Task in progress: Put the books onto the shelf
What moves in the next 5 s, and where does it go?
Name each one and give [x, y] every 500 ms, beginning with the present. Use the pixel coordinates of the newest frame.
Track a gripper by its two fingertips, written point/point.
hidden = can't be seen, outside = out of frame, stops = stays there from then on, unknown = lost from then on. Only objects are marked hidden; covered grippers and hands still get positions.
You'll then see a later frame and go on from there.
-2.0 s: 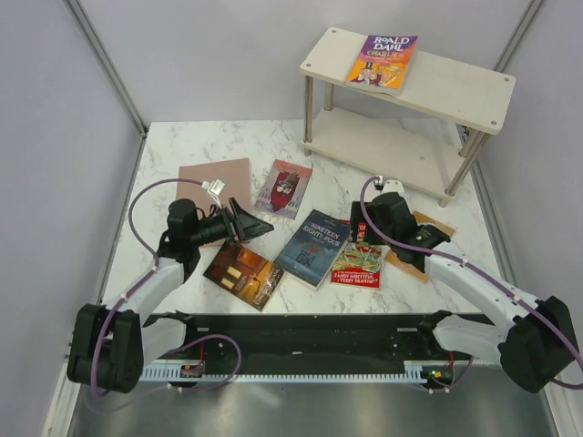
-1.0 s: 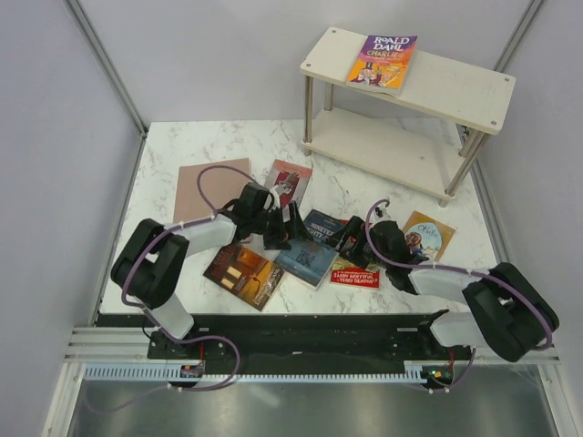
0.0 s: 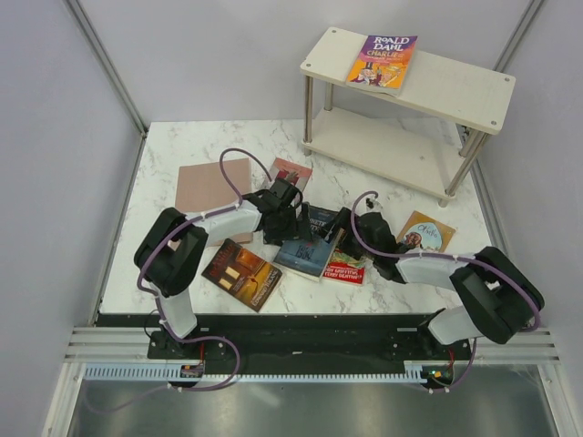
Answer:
dark blue Nineteen Eighty-Four book: [309, 240] [311, 241] [305, 248] [301, 234] [303, 230] [316, 224] [327, 208] [331, 194] stops
robot's left gripper: [284, 245]/[311, 241] [286, 246]/[313, 243] [275, 245]/[303, 244] [269, 235]/[293, 237] [284, 228]/[285, 228] [298, 214]/[299, 215] [309, 201]/[310, 201] [312, 188]/[312, 188] [315, 188]/[315, 188] stops
robot's right gripper: [316, 233]/[336, 244] [328, 244]/[330, 245] [322, 247]/[322, 247] [318, 234]/[318, 234] [311, 230]/[313, 230] [331, 227]/[343, 229] [334, 229]/[343, 232] [338, 238]/[347, 240] [339, 235]/[350, 238] [340, 228]/[353, 231] [335, 223]/[341, 225]

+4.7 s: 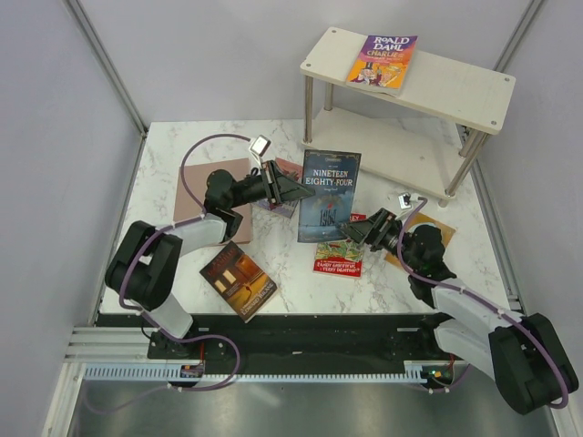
dark blue Nineteen Eighty-Four book: [328, 197] [332, 194] [336, 192] [343, 190] [354, 171] [366, 127] [415, 91] [449, 71] [450, 71] [443, 77] [442, 79]
robot's left gripper: [315, 191]/[315, 191] [318, 187]/[318, 187] [318, 185]/[318, 185] [317, 185]/[317, 184] [294, 183]/[300, 185] [289, 213]/[297, 213] [289, 218]/[297, 218] stops
robot's right gripper: [338, 224]/[349, 227] [333, 225]/[337, 227] [337, 229]/[337, 230] [341, 225]/[342, 225] [347, 200]/[350, 200] [355, 162]/[359, 161] [402, 109]/[406, 110] [439, 83]/[442, 85] [443, 88]/[444, 91] [437, 96]/[440, 102] [438, 95]/[446, 111]

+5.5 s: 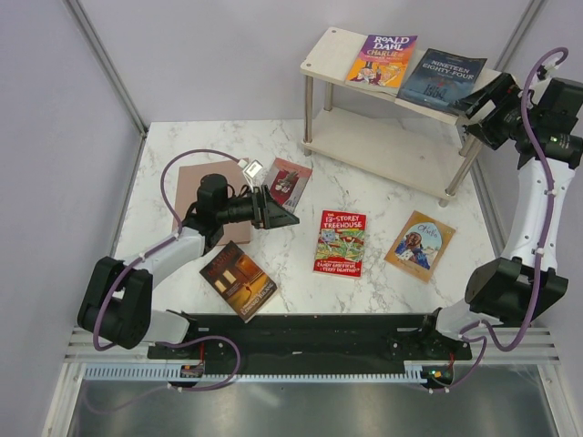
red 13-Storey Treehouse book: [340, 244] [340, 244] [340, 244] [338, 242] [340, 232] [345, 223] [352, 213] [359, 196] [363, 191] [369, 189] [372, 187]
robot's left gripper: [291, 219]/[299, 220] [291, 221]/[299, 221] [289, 248]/[306, 243] [314, 249]/[331, 244] [319, 248]/[336, 243] [321, 237]/[335, 234] [332, 232]/[333, 232] [340, 211]/[341, 210] [343, 204]/[344, 204] [348, 204]/[349, 203] [358, 202]/[359, 201]
robot's right gripper: [453, 105]/[469, 127] [445, 134]/[467, 152] [379, 223]/[398, 236] [349, 248]/[363, 260] [342, 248]/[343, 250] [344, 235]/[345, 236] [345, 234]/[358, 243] [356, 232]/[362, 242] [369, 223]/[365, 234] stops

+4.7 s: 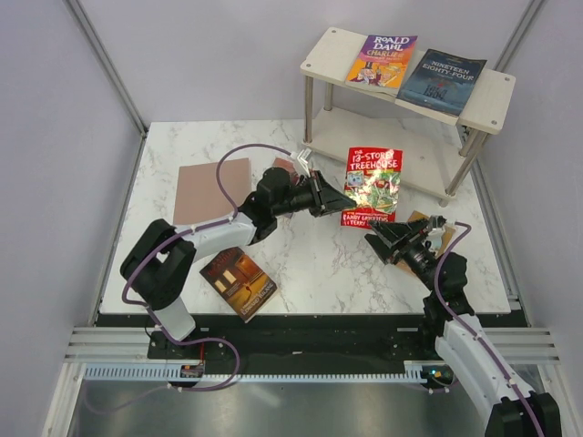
red 13-Storey Treehouse book: [372, 188] [373, 186] [373, 182] [370, 186] [392, 132] [441, 80] [455, 63] [447, 63] [445, 66] [445, 72] [445, 76]
robot's left gripper: [354, 203]/[355, 203] [359, 201]/[360, 200] [357, 201]/[358, 200] [327, 213]/[340, 206] [291, 233]/[310, 227] [288, 252]/[306, 247] [287, 256]/[305, 251] stops
robot's right gripper: [369, 221]/[366, 234] [370, 214]/[368, 225] [372, 210]/[372, 212] [369, 209]/[370, 211] [388, 166]/[390, 167] [423, 110]/[426, 113] [435, 86]/[438, 90] [435, 84]/[437, 88] [433, 85]/[435, 89] [434, 88]/[436, 92] [431, 79]/[436, 100]

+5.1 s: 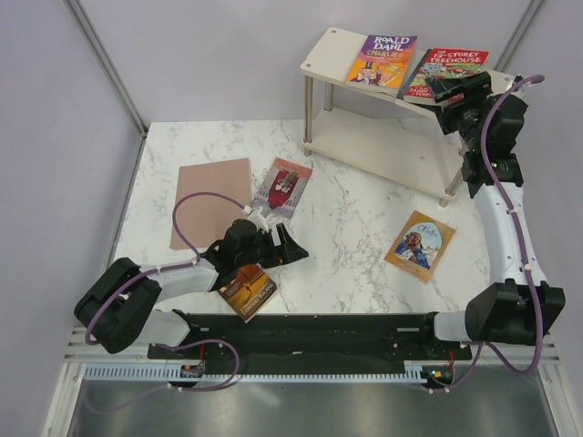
robot's left gripper: [289, 257]/[307, 253] [288, 258]/[307, 254] [290, 258]/[308, 254] [291, 261]/[309, 257] [292, 264]/[310, 260] [293, 265]/[310, 261] [294, 265]/[311, 262] [294, 266]/[312, 262] [295, 266]/[312, 263] [295, 266]/[312, 263] [306, 262]/[324, 261]
robot's right gripper: [431, 79]/[436, 101] [423, 86]/[428, 111] [411, 102]/[417, 126] [415, 117]/[426, 140] [468, 101]/[489, 116] [459, 104]/[459, 104] [446, 107]/[446, 107] [444, 113]/[444, 113] [447, 118]/[447, 118] [446, 121]/[446, 121] [436, 154]/[439, 156]

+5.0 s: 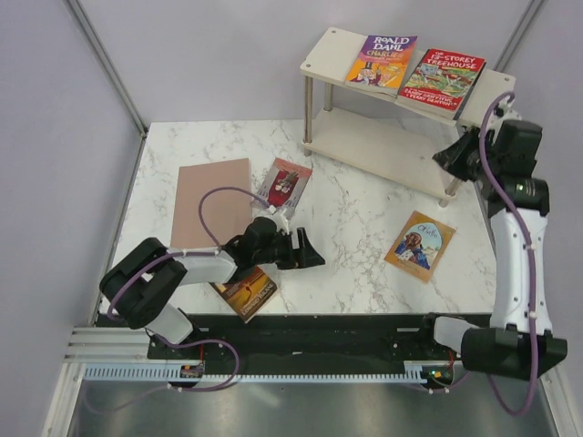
ochre Othello book: [420, 246] [420, 246] [420, 246] [407, 235] [390, 225] [382, 228] [383, 228] [379, 219] [373, 222] [373, 217] [373, 213]
robot's left gripper: [306, 262]/[324, 261] [353, 237]/[373, 237] [362, 244]/[381, 243] [371, 244]/[389, 243] [372, 246]/[390, 245] [352, 246]/[366, 245] [357, 243]/[372, 241] [360, 242]/[375, 240] [354, 244]/[369, 242] [359, 237]/[359, 237] [359, 233]/[359, 233]
robot's right gripper: [436, 155]/[439, 156] [417, 239]/[436, 253] [423, 251]/[443, 270] [403, 234]/[420, 251] [405, 238]/[406, 239] [400, 238]/[401, 239] [398, 242]/[402, 247] [389, 228]/[392, 232] [385, 229]/[385, 230] [382, 233]/[382, 234] [379, 234]/[389, 249]

